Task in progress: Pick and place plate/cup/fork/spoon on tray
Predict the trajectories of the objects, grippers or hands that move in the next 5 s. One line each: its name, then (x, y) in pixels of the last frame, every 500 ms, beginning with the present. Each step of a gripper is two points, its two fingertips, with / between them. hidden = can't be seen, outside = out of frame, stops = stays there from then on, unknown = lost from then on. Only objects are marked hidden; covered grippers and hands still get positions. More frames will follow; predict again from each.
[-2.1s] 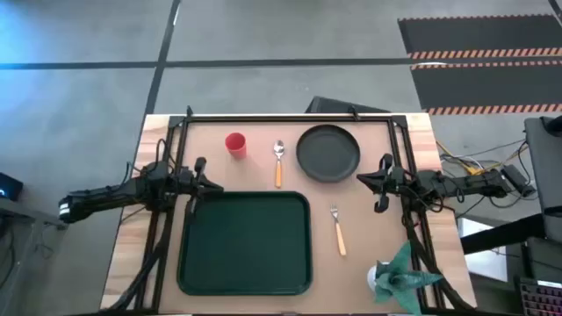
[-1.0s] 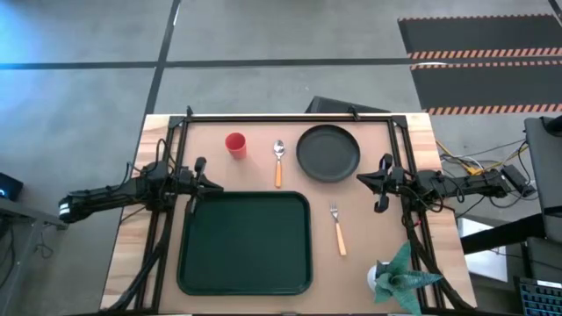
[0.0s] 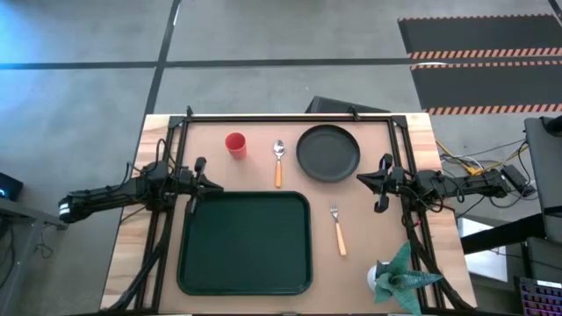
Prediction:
left gripper: (224, 188)/(223, 190) (224, 188)/(223, 190) (224, 188)/(223, 190) (222, 180)/(222, 183) (202, 168)/(202, 170) (199, 166)/(199, 169) (204, 147)/(205, 151) (215, 130)/(219, 138) (222, 127)/(227, 137) (232, 130)/(235, 142) (239, 133)/(241, 146)
right gripper: (357, 177)/(357, 175) (357, 177)/(357, 174) (358, 175)/(359, 172) (365, 164)/(366, 162) stops

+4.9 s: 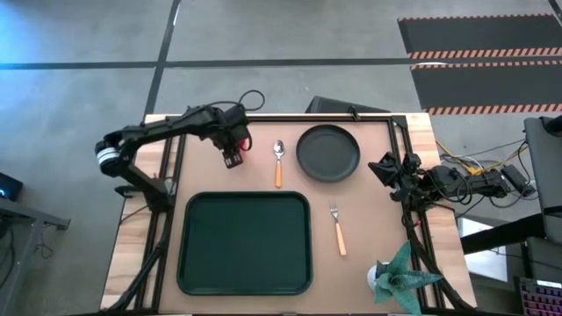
red cup: (236, 146) (236, 146) (235, 145) (219, 157) (206, 187) (211, 212) (211, 215) (211, 215) (213, 216) (213, 216) (210, 210)
left gripper: (239, 133)/(241, 146) (240, 137)/(241, 149) (237, 143)/(238, 147) (222, 154)/(222, 158) (209, 184)/(208, 188) (216, 208)/(214, 213) (217, 212)/(214, 216) (216, 212)/(214, 216) (217, 212)/(214, 216) (217, 212)/(214, 216) (215, 206)/(212, 211)

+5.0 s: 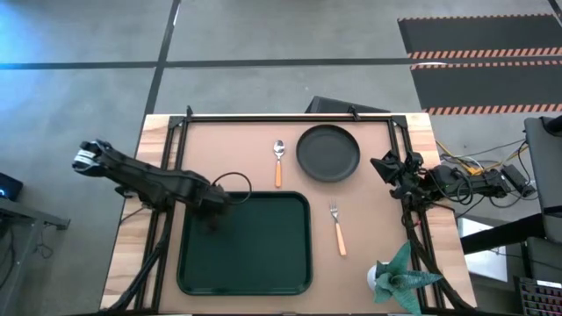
black plate: (328, 153) (328, 153) (328, 153) (328, 153) (328, 153) (328, 153) (328, 153) (328, 153) (327, 153) (326, 154) (316, 158)
left gripper: (215, 206)/(212, 211) (217, 205)/(212, 213) (218, 204)/(212, 215) (220, 197)/(214, 209) (224, 184)/(220, 196) (227, 175)/(224, 188) (227, 175)/(223, 187) (224, 176)/(220, 187) (222, 176)/(218, 188) stops
right gripper: (370, 161)/(371, 158) (370, 161)/(371, 158) (370, 161)/(371, 158) (369, 162)/(369, 159) (363, 165)/(364, 162) (349, 172)/(350, 167) (326, 175)/(326, 164) (308, 169)/(308, 156) (302, 169)/(302, 159) (301, 167)/(303, 164) (298, 169)/(300, 165)

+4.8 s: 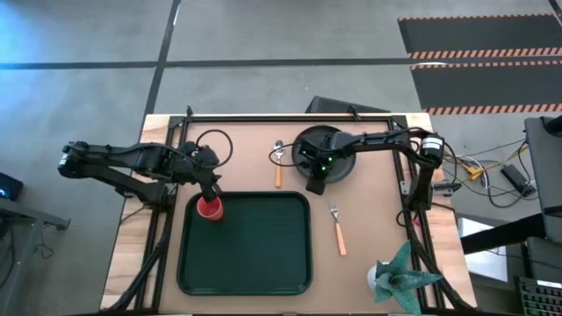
black plate: (324, 154) (301, 164) (277, 188) (256, 226) (248, 248) (249, 250) (247, 249) (247, 248) (247, 249) (254, 247) (257, 247)
left gripper: (221, 176)/(218, 188) (214, 171)/(212, 183) (206, 163)/(205, 175) (190, 153)/(190, 164) (177, 152)/(179, 162) stops
right gripper: (299, 166)/(301, 162) (296, 174)/(298, 170) (289, 193)/(290, 189) (273, 230)/(272, 226) (257, 255)/(256, 251) (250, 261)/(248, 257) (247, 261)/(245, 255) (251, 262)/(246, 250) (264, 245)/(260, 232) (267, 235)/(262, 223) (270, 229)/(266, 221)

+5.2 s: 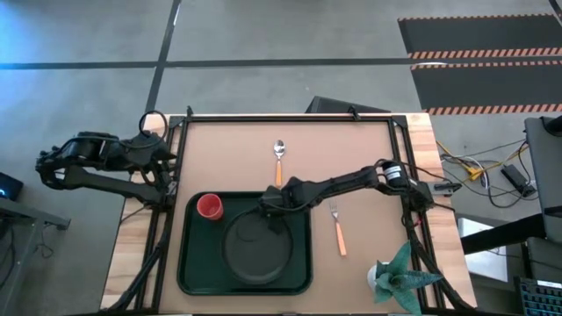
black plate: (257, 247) (257, 247) (243, 255) (234, 255) stops
right gripper: (270, 227)/(268, 220) (271, 228)/(270, 224) (263, 236)/(261, 232) (260, 237)/(258, 232) (266, 232)/(264, 228) (279, 220)/(277, 215) (303, 215)/(300, 206) (324, 229)/(323, 219) (332, 232)/(341, 226) (334, 232)/(343, 228) (334, 229)/(338, 227)

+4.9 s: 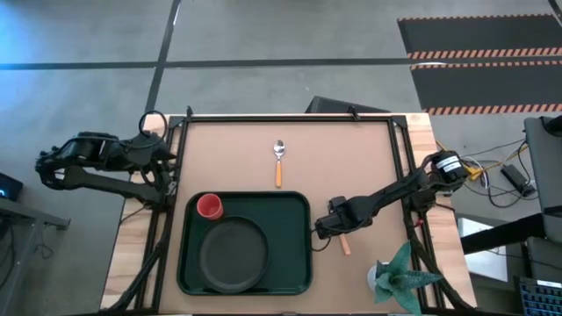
red cup: (210, 207) (210, 207) (210, 207) (210, 207) (210, 207) (210, 207) (210, 207) (210, 207) (215, 209) (234, 214) (243, 216)
black plate: (234, 255) (234, 255) (234, 255) (234, 255) (234, 255) (234, 255) (234, 255) (234, 255) (241, 255) (260, 262) (269, 264)
fork with orange handle: (339, 229) (321, 218) (299, 231) (279, 246) (279, 248) (280, 251) (280, 252) (280, 252) (286, 252) (306, 258) (315, 260)
dark green tray: (245, 243) (245, 243) (245, 243) (245, 243) (245, 243) (245, 243) (245, 243) (245, 243) (253, 244) (273, 250) (282, 252)
right gripper: (337, 231)/(342, 229) (320, 219)/(324, 218) (298, 233)/(302, 233) (278, 248)/(282, 247) (277, 250)/(283, 249) (276, 252)/(286, 250) (280, 251)/(291, 249) (284, 250)/(295, 248) (294, 251)/(304, 248) (313, 259)/(323, 255) (320, 251)/(330, 247)

